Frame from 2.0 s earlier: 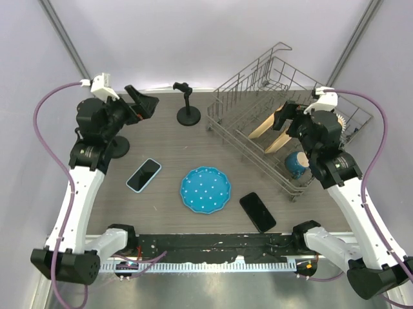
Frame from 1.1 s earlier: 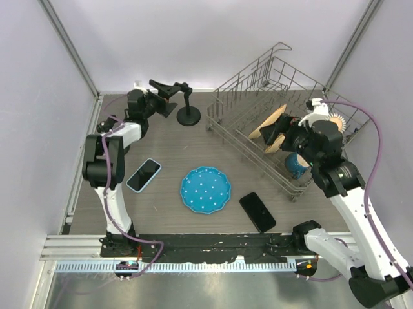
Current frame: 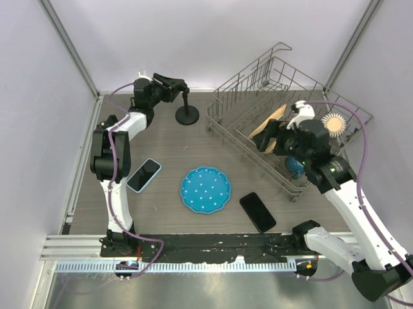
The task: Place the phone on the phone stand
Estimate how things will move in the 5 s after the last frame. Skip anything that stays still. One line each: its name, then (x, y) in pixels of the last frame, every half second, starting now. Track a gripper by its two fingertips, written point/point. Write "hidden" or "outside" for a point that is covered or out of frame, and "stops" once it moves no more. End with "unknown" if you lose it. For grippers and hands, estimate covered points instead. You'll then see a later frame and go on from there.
black phone stand: (186, 104) (174, 127) (173, 141) (177, 146) stops
robot's left gripper: (181, 87)/(182, 80) (173, 99)/(175, 92) (168, 124)/(169, 117) (172, 133)/(173, 118) (161, 138)/(172, 125) (158, 143)/(166, 134) (159, 142)/(169, 132) (166, 136)/(170, 129) (166, 135)/(169, 130) (170, 134)/(172, 129) (170, 134)/(173, 128)
robot's right gripper: (254, 138)/(276, 138) (213, 157)/(235, 149) (194, 158)/(215, 150) (192, 158)/(213, 150) (181, 149)/(202, 144) (179, 131)/(196, 138) (175, 132)/(186, 138) (174, 135)/(180, 140) (177, 137)/(180, 139) (180, 136)/(184, 138) (181, 135)/(185, 136)

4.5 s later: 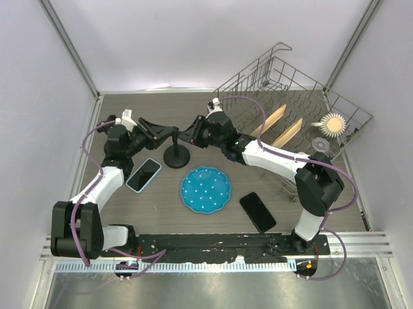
robot's left gripper: (170, 134)/(172, 129) (170, 137)/(174, 128) (161, 153)/(172, 140) (163, 144)/(174, 132) (168, 139)/(172, 134) (167, 140)/(173, 133) (155, 132)/(168, 122) (167, 110)/(180, 103) (170, 109)/(183, 105) (171, 111)/(184, 108) (172, 111)/(185, 109)
robot's right gripper: (180, 136)/(184, 138) (181, 134)/(185, 135) (182, 132)/(185, 133) (182, 132)/(192, 131) (207, 164)/(223, 158) (233, 196)/(251, 192) (245, 206)/(264, 203) (250, 200)/(269, 203) (250, 195)/(268, 200) (248, 198)/(267, 201) (242, 206)/(261, 205)

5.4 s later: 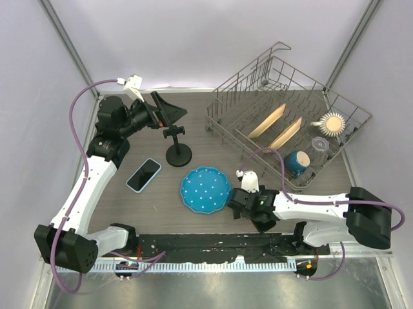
black phone: (257, 212) (257, 212) (257, 212) (257, 212) (257, 212) (256, 211) (248, 207) (244, 204) stops
robot's left gripper: (172, 111)/(186, 110) (174, 112)/(188, 111) (218, 157)/(228, 162) (258, 212)/(262, 215) (285, 224)/(285, 224) (282, 227)/(282, 227) (275, 220)/(275, 220) (253, 215)/(259, 225) (218, 186)/(232, 205) (174, 143)/(197, 148) (158, 117)/(183, 120)
robot's right gripper: (239, 210)/(258, 206) (264, 207)/(265, 207) (260, 178)/(260, 178) (276, 161)/(277, 161) (281, 161)/(282, 161) (283, 161)/(284, 161) (282, 162)/(283, 162) (269, 168)/(271, 169) (256, 180)/(260, 180) (237, 194)/(256, 193) (234, 208)/(254, 205)

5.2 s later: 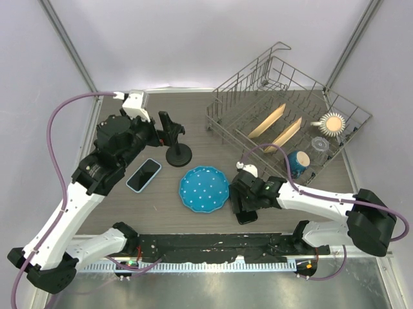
black phone: (243, 204) (244, 204) (244, 204) (244, 203) (243, 189) (229, 167) (213, 155) (204, 152) (200, 154) (203, 160) (208, 166)
robot's left gripper: (155, 120)/(180, 124) (151, 129)/(176, 133) (152, 130)/(177, 134) (152, 130)/(177, 134) (158, 131)/(182, 136) (183, 137)/(202, 144) (194, 141)/(207, 147) (199, 144)/(204, 145) (198, 146)/(200, 147) (202, 152)/(203, 153) (209, 157)/(209, 159)
robot's right gripper: (235, 209)/(254, 205) (235, 212)/(254, 206) (233, 209)/(253, 204) (236, 208)/(254, 204) (237, 193)/(256, 191) (220, 168)/(238, 164) (202, 158)/(219, 153) (195, 158)/(212, 153) (191, 165)/(208, 157) (197, 180)/(210, 169) (201, 183)/(203, 178)

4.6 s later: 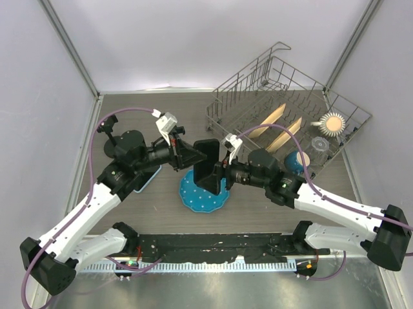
black phone: (206, 162) (209, 167) (211, 172) (211, 176) (210, 179) (203, 174) (181, 159) (150, 147) (139, 142) (146, 143) (149, 143)
robot's left gripper: (205, 153)/(206, 155) (210, 159)/(210, 161) (211, 157)/(213, 167) (216, 161)/(216, 165) (218, 168)/(218, 171) (216, 168)/(216, 170) (171, 139)/(174, 140) (129, 130)/(132, 129) (136, 130)/(139, 129) (141, 131)/(144, 131) (143, 130)/(146, 130)
robot's right gripper: (198, 183)/(207, 173) (202, 181)/(204, 174) (204, 180)/(205, 177) (205, 186)/(206, 184) (205, 187)/(205, 185) (204, 188)/(204, 184) (208, 165)/(220, 160) (186, 143)/(200, 140) (189, 132)/(197, 130) (186, 140)/(195, 136) (184, 133)/(191, 130)

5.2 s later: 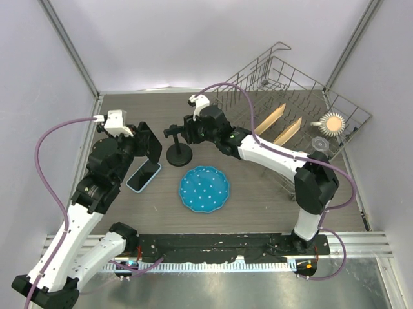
black phone: (150, 143) (154, 136) (158, 128) (172, 129) (184, 129) (190, 127) (190, 126) (189, 126) (186, 127) (182, 127) (179, 127)
robot's left gripper: (145, 130)/(148, 130) (151, 130)/(153, 130) (154, 114)/(157, 114) (173, 109)/(175, 111) (186, 122)/(187, 124) (193, 117)/(194, 119) (195, 116)/(195, 118) (192, 118)/(192, 120) (189, 121)/(189, 123) (178, 118)/(181, 119) (177, 121)/(180, 122)
robot's right gripper: (182, 135)/(190, 131) (182, 132)/(187, 129) (185, 128)/(186, 128) (187, 128)/(188, 127) (185, 128)/(185, 127) (183, 127)/(184, 126) (184, 127)/(184, 126) (182, 126)/(183, 126) (181, 124)/(182, 123) (187, 122)/(188, 121) (186, 127)/(187, 126)

